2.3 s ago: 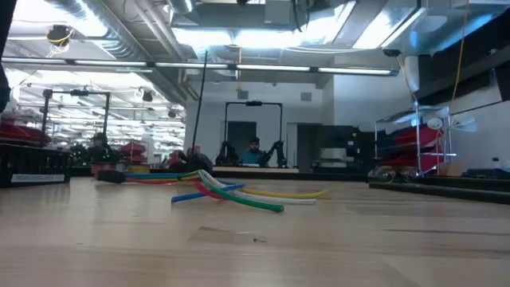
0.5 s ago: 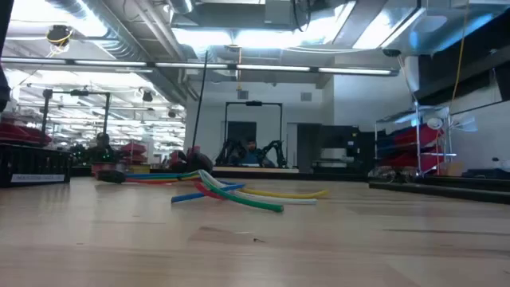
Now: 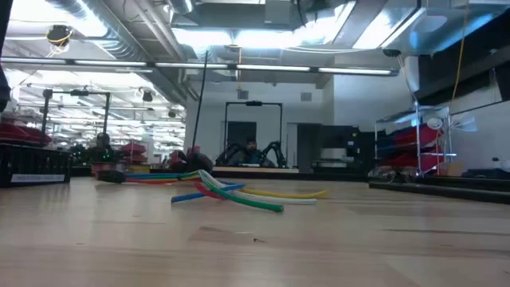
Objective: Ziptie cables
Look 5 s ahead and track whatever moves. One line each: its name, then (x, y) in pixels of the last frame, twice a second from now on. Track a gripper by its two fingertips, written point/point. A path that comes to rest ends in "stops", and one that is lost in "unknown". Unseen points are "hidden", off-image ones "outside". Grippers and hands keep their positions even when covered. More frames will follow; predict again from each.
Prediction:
multicolored cable bundle: (210, 187) (210, 187) (210, 187) (210, 187) (223, 186) (283, 183) (344, 180) (370, 187) (371, 190) (367, 189) (367, 175)
black zip tie: (304, 8) (292, 10) (227, 10) (171, 21) (151, 61) (151, 62) (151, 63) (156, 64) (166, 82) (169, 107) (186, 70)
left gripper: outside outside outside outside (172, 16)/(176, 15) (172, 15)/(176, 13) (172, 13)/(176, 11) (177, 10)/(181, 9) (184, 22)/(188, 21) (184, 57)/(188, 56) (202, 44)/(206, 42)
right gripper: outside outside outside (289, 37)/(295, 51) (224, 119)/(236, 126) (270, 146)/(279, 148) (317, 172)/(322, 171) (347, 162)/(353, 158) (268, 162)/(281, 160) (260, 186)/(266, 182) (265, 156)/(268, 153)

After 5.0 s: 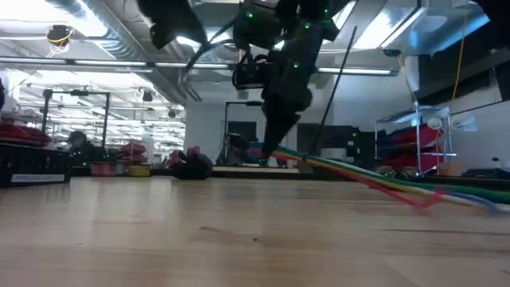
multicolored cable bundle: (367, 175) (376, 164) (363, 142) (326, 136) (307, 134) (300, 135) (287, 153) (275, 177) stops
black zip tie: (186, 70) (188, 57) (183, 54) (204, 55) (215, 53) (220, 55) (221, 81) (220, 112) (222, 114) (223, 122) (224, 121)
left gripper: (202, 44)/(206, 42) (191, 15)/(195, 15) (174, 0)/(178, 0) (191, 0)/(195, 0) (201, 0)/(205, 0) (205, 0)/(209, 0) (208, 22)/(212, 21) (211, 51)/(215, 49) (216, 52)/(220, 49) (222, 62)/(226, 59) (223, 55)/(227, 53)
right gripper: (265, 156)/(268, 153) (280, 139)/(283, 136) (282, 101)/(285, 99) (259, 93)/(263, 90) (247, 90)/(251, 88) (239, 92)/(243, 90) (237, 103)/(237, 99) (242, 114)/(236, 109) (241, 111)/(239, 107) (213, 122)/(230, 129) (215, 140)/(228, 143)

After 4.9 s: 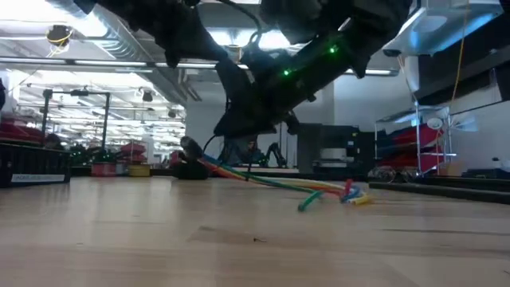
black zip tie: (224, 121) (225, 120) (224, 121) (222, 123) (222, 120) (222, 120) (223, 121) (222, 120) (234, 115) (242, 112) (239, 119)
left gripper: (224, 61)/(228, 58) (221, 35)/(225, 31) (195, 38)/(201, 32) (156, 85)/(164, 78) (202, 129)/(210, 119) (231, 135)/(236, 127) (231, 95)/(235, 92) (217, 69)/(222, 65) (199, 95)/(205, 88) (201, 130)/(206, 123) (232, 156)/(238, 150)
right gripper: (215, 134)/(229, 137) (215, 166)/(223, 166) (214, 186)/(219, 183) (213, 187)/(218, 185) (213, 187)/(218, 185) (212, 187)/(218, 185) (210, 188)/(216, 186) (208, 187)/(220, 188) (238, 158)/(251, 161) (275, 148)/(284, 150) (297, 155)/(302, 155)

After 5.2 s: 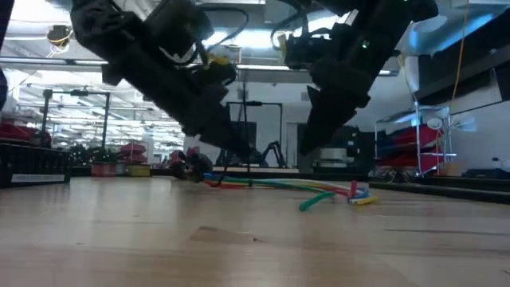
black zip tie: (237, 124) (230, 116) (226, 111) (226, 111) (228, 112) (229, 113) (229, 114) (233, 116) (233, 116) (229, 100) (229, 98)
left gripper: (245, 160)/(252, 154) (244, 134)/(248, 129) (243, 118)/(246, 115) (234, 121)/(237, 117) (211, 128)/(215, 123) (187, 135)/(192, 128) (230, 154)/(237, 148) (235, 158)/(240, 154) (235, 158)/(239, 155) (236, 129)/(240, 126) (236, 129)/(240, 126)
right gripper: (300, 154)/(304, 154) (252, 162)/(266, 164) (217, 175)/(234, 176) (209, 188)/(221, 186) (209, 188)/(221, 187) (210, 189)/(220, 188) (207, 189)/(218, 188) (207, 189)/(218, 188) (207, 189)/(218, 188) (207, 184)/(221, 184) (203, 167)/(213, 170)

